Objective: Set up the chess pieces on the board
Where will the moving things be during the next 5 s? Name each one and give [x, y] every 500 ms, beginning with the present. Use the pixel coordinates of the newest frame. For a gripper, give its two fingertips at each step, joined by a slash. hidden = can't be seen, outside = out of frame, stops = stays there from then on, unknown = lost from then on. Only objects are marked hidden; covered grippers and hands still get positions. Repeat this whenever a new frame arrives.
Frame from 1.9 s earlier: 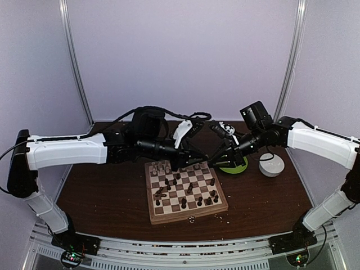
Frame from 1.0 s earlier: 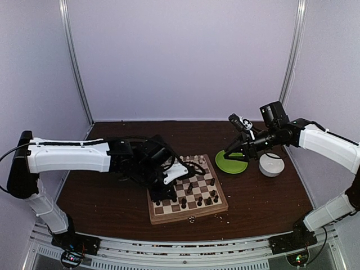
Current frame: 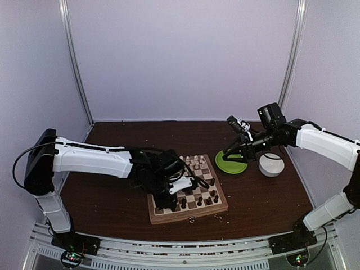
dark chess pawn: [190, 188] [190, 188] [190, 188] [190, 188] [190, 188] [190, 188] [190, 188] [190, 188] [192, 179] [197, 162] [199, 164]
left gripper: [175, 206]/[172, 208] [177, 206]/[173, 207] [179, 205]/[173, 207] [182, 175]/[176, 179] [169, 156]/[162, 167] [155, 150]/[150, 164] [152, 150]/[147, 166] [154, 150]/[149, 166] [163, 153]/[155, 167] [182, 158]/[178, 164] [187, 162]/[185, 165]
right gripper: [223, 151]/[223, 159] [222, 152]/[223, 159] [222, 153]/[223, 160] [225, 152]/[224, 159] [202, 169]/[203, 173] [191, 186]/[194, 183] [189, 187]/[193, 186] [188, 187]/[192, 187] [190, 177]/[194, 177] [196, 160]/[198, 161] [198, 161]/[201, 162]

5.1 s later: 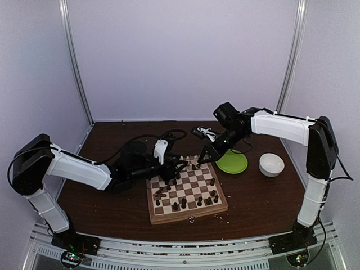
dark chess pawn: [199, 164] [202, 176] [204, 188] [205, 194] stops
left gripper: [188, 162]/[185, 165] [184, 161]/[180, 165] [180, 160]/[175, 165] [178, 159]/[173, 165] [178, 159]/[173, 165] [176, 158]/[171, 164] [171, 157]/[166, 164] [166, 156]/[161, 163] [164, 155]/[159, 162] stops
right gripper: [198, 161]/[201, 163] [200, 174]/[203, 175] [203, 187]/[206, 187] [203, 189]/[207, 189] [201, 182]/[206, 182] [195, 173]/[200, 172] [193, 171]/[198, 170] [195, 172]/[199, 171] [195, 173]/[199, 172] stops

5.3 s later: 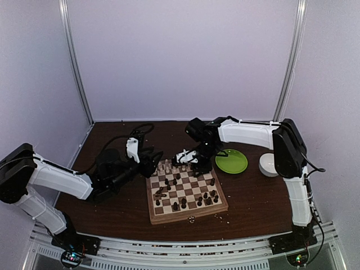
right gripper: [194, 176]/[199, 175] [193, 174]/[197, 174] [192, 173]/[196, 172] [192, 174]/[197, 173] [192, 175]/[197, 174] [192, 173]/[196, 173] [190, 172]/[195, 171] [191, 175]/[195, 174] [192, 180]/[196, 179] [188, 173]/[193, 172] [187, 173]/[192, 172]

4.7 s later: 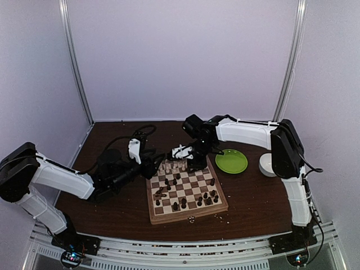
dark brown chess piece: hidden hidden [193, 176] [194, 176] [196, 175] [195, 175] [198, 168] [199, 166] [201, 167] [202, 168] [203, 153]
left gripper: [165, 154]/[161, 161] [165, 154]/[161, 161] [165, 154]/[161, 161] [166, 155]/[162, 161] [167, 155]/[163, 162] [167, 156]/[163, 162] [175, 164]/[174, 167] [184, 166]/[183, 169] [191, 166]/[191, 169] [199, 166]/[199, 169] [202, 152]/[202, 154]
right gripper: [188, 172]/[193, 171] [187, 174]/[192, 173] [191, 179]/[195, 178] [193, 180]/[198, 179] [197, 179]/[201, 178] [195, 178]/[199, 178] [198, 168]/[200, 170] [200, 166]/[202, 169] [201, 167]/[203, 171] [202, 169]/[204, 173] [219, 141]/[216, 151]

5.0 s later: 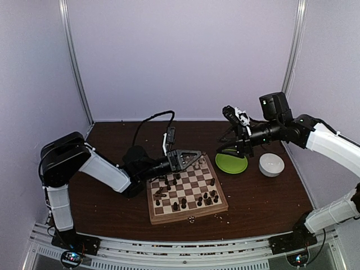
dark brown chess piece: [203, 153] [206, 147] [207, 146] [207, 146] [196, 153] [190, 181] [195, 192] [197, 196] stops
left gripper: [201, 152]/[201, 154] [204, 147]/[204, 149] [204, 146]/[204, 148] [196, 149]/[196, 153] [174, 132]/[173, 135] [154, 138]/[150, 148] [151, 139]/[147, 149] stops
right gripper: [219, 141]/[217, 151] [211, 144]/[208, 153] [206, 146]/[205, 150] [208, 145]/[208, 149] [196, 152]/[198, 155] [188, 181]/[192, 181] [194, 192]/[198, 192] [195, 197]/[199, 195] stops

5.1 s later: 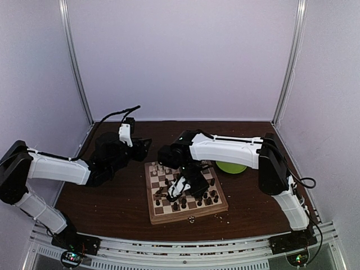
left gripper: [152, 140]/[148, 150] [152, 141]/[148, 151] [152, 141]/[148, 151] [152, 141]/[148, 151] [152, 141]/[148, 151] [153, 141]/[149, 151] [153, 142]/[149, 151] [154, 142]/[150, 151] [154, 142]/[150, 152] [164, 147]/[160, 155] [178, 153]/[172, 158]
right gripper: [195, 197]/[200, 196] [192, 163]/[197, 163] [186, 157]/[190, 156] [186, 165]/[191, 164] [187, 167]/[192, 166] [187, 168]/[192, 167] [187, 168]/[191, 167] [188, 168]/[192, 167] [190, 169]/[194, 168] [205, 165]/[207, 168] [223, 159]/[223, 168]

